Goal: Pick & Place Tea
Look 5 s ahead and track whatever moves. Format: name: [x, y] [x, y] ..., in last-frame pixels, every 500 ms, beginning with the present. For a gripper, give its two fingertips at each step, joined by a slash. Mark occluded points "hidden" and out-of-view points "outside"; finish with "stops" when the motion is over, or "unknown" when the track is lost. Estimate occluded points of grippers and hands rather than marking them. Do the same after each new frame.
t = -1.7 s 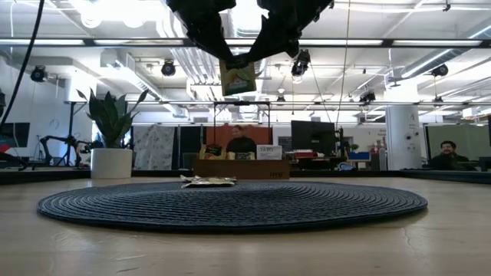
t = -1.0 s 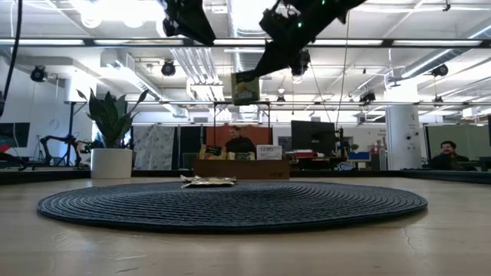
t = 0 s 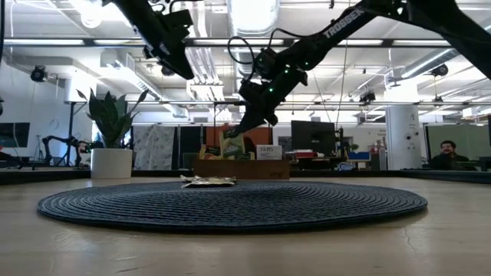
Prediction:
yellow-green tea packet: [232, 143] [236, 147] [240, 150] [242, 153] stops
yellow-green tea packet: [206, 179] [206, 179] [206, 179] [206, 179] [206, 179] [206, 179] [208, 179] [210, 179] [217, 178] [221, 179] [223, 179]
yellow foil tea packet: [210, 180] [210, 180] [210, 180] [210, 180] [210, 180] [210, 180] [210, 179] [210, 177] [219, 175] [226, 176] [236, 176]
robot's left gripper: [190, 79]/[193, 78] [196, 69]/[199, 69] [195, 71]/[199, 70] [195, 71]/[199, 70] [190, 79]/[195, 77] [174, 132]/[179, 128] [165, 173]/[171, 168] [185, 178]/[191, 173] [199, 180]/[206, 175] [215, 173]/[221, 167] [222, 166]/[226, 162]
robot's right gripper: [237, 131]/[237, 131] [248, 137]/[248, 137] [246, 138]/[246, 138] [250, 146]/[250, 146] [250, 141]/[253, 143] [257, 120]/[258, 127] [242, 142]/[247, 148] [242, 154]/[247, 159] [244, 159]/[250, 165] [239, 172]/[245, 177] [237, 170]/[243, 175]

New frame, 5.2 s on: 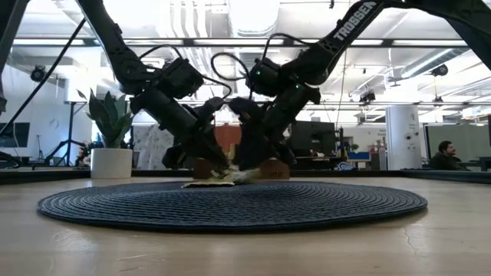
yellow-green tea packet: [224, 179] [228, 181] [228, 181] [227, 181] [227, 181] [228, 181] [232, 182] [233, 182] [233, 182] [234, 180] [236, 173]
yellow foil tea packet: [239, 176] [252, 181] [252, 181] [251, 182] [250, 182] [251, 183] [259, 183] [262, 182] [262, 182] [260, 182] [254, 181]
round dark blue woven placemat: [232, 205] [232, 205] [232, 205] [228, 207] [224, 208] [229, 208] [247, 209] [239, 206] stops
robot's left gripper: [225, 163]/[225, 162] [225, 160]/[225, 160] [228, 165]/[228, 165] [223, 173]/[223, 173] [224, 171]/[224, 171] [219, 171]/[219, 171] [203, 186]/[203, 186] [211, 180]/[211, 180] [217, 153]/[217, 153] [248, 161]/[248, 161] [226, 183]/[226, 183]
robot's right gripper: [234, 163]/[239, 168] [252, 134]/[256, 138] [263, 170]/[266, 174] [259, 174]/[262, 178] [239, 169]/[242, 174] [232, 160]/[234, 164] [242, 174]/[244, 178] [231, 166]/[233, 171] [235, 155]/[238, 158] [254, 158]/[255, 162] [252, 156]/[253, 162]

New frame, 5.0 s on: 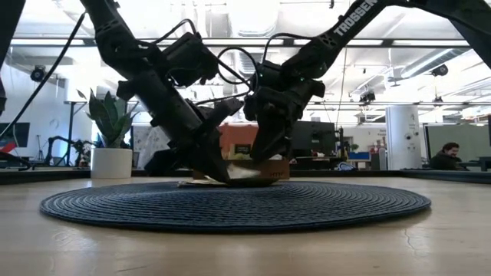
yellow-green tea packet: [236, 173] [234, 173] [233, 173] [230, 172] [225, 172] [227, 173] [229, 173] [229, 171] stops
yellow foil tea packet: [204, 183] [203, 183] [201, 183] [197, 182] [191, 182] [194, 181] [198, 181] stops
yellow foil tea packet: [254, 181] [252, 181] [251, 180] [247, 179] [241, 179] [242, 179] stops
round dark blue woven placemat: [236, 205] [233, 205] [232, 205] [226, 205] [215, 206] [218, 205] [222, 203] [222, 203] stops
robot's left gripper: [226, 183]/[226, 183] [224, 185]/[224, 185] [220, 188]/[220, 188] [217, 191]/[217, 191] [203, 201]/[203, 201] [210, 196]/[210, 196] [213, 194]/[213, 194] [213, 194]/[213, 194] [217, 191]/[217, 191] stops
robot's right gripper: [252, 156]/[253, 162] [248, 136]/[249, 144] [247, 134]/[248, 141] [248, 140]/[251, 147] [245, 153]/[248, 160] [240, 158]/[243, 166] [237, 161]/[240, 169] [235, 162]/[239, 169] [230, 167]/[234, 174] [227, 161]/[230, 168] [228, 155]/[231, 163]

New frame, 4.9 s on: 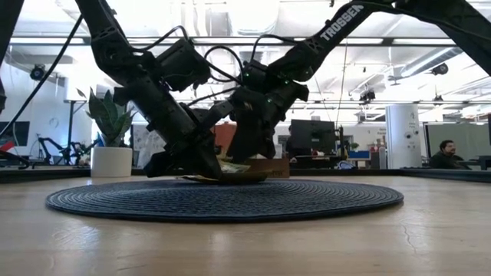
yellow-green tea packet: [229, 168] [229, 171] [229, 171] [229, 172] [229, 172] [230, 171] [231, 170] [227, 165] [217, 141] [223, 92] [224, 84]
robot's left gripper: [216, 191]/[216, 191] [215, 193]/[215, 193] [214, 193]/[214, 193] [215, 192]/[215, 192] [215, 191]/[215, 191] [215, 191]/[215, 191] [223, 185]/[223, 185] [222, 159]/[222, 159] [190, 115]/[190, 115] [195, 85]/[195, 85] [200, 78]/[202, 72]
robot's right gripper: [228, 155]/[231, 162] [231, 157]/[238, 162] [237, 152]/[243, 161] [235, 159]/[242, 168] [240, 169]/[249, 179] [235, 163]/[243, 175] [231, 162]/[236, 171] [235, 161]/[235, 162] [228, 138]/[228, 138] [230, 93]/[230, 93] [230, 85]/[230, 85]

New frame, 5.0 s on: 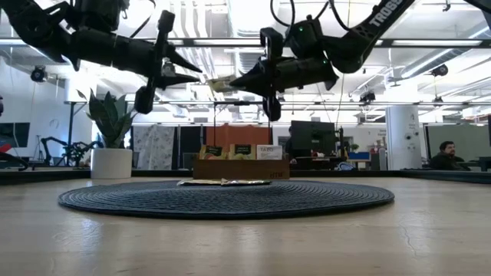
yellow-green tea packet: [224, 84] [225, 73] [226, 70] [226, 69] [226, 68] [222, 65] [222, 66] [225, 75] [233, 90] [263, 91] [265, 91]
robot's left gripper: [200, 78]/[202, 72] [213, 80]/[216, 72] [209, 78]/[212, 70] [209, 74]/[211, 66] [209, 73]/[211, 65] [209, 72]/[211, 65] [217, 65]/[217, 64] [219, 72]/[219, 71] [227, 86]/[228, 86] [258, 86]/[258, 86] [262, 86]/[262, 86]
robot's right gripper: [230, 85]/[230, 85] [224, 71]/[224, 71] [231, 76]/[231, 76] [229, 72]/[229, 72] [228, 69]/[228, 69] [226, 64]/[226, 64] [226, 65]/[226, 65] [232, 73]/[233, 86] [253, 72]/[252, 84] [268, 74]/[265, 82] [273, 80]/[270, 86]

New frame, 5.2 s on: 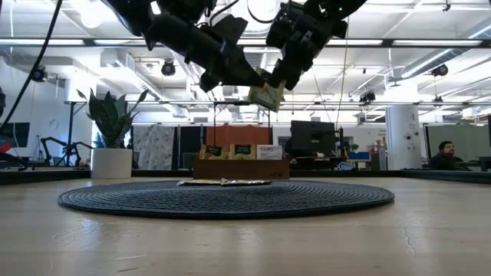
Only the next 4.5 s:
yellow-green tea packet: [266, 90] [266, 99] [254, 116] [239, 130] [240, 138] [241, 145] [242, 153] stops
robot's left gripper: [263, 85]/[263, 85] [250, 100]/[255, 96] [224, 115]/[230, 110] [189, 112]/[196, 106] [168, 118]/[175, 112] [166, 121]/[172, 116] [165, 121]/[172, 115] [164, 120]/[171, 115] [164, 121]/[170, 115] [171, 118]/[177, 112]
robot's right gripper: [272, 81]/[271, 84] [271, 89]/[271, 89] [258, 108]/[258, 108] [243, 122]/[243, 122] [245, 145]/[245, 145] [246, 148]/[246, 148] [237, 144]/[239, 144] [235, 143]/[236, 144] [235, 139]/[236, 139] [244, 111]/[245, 114]

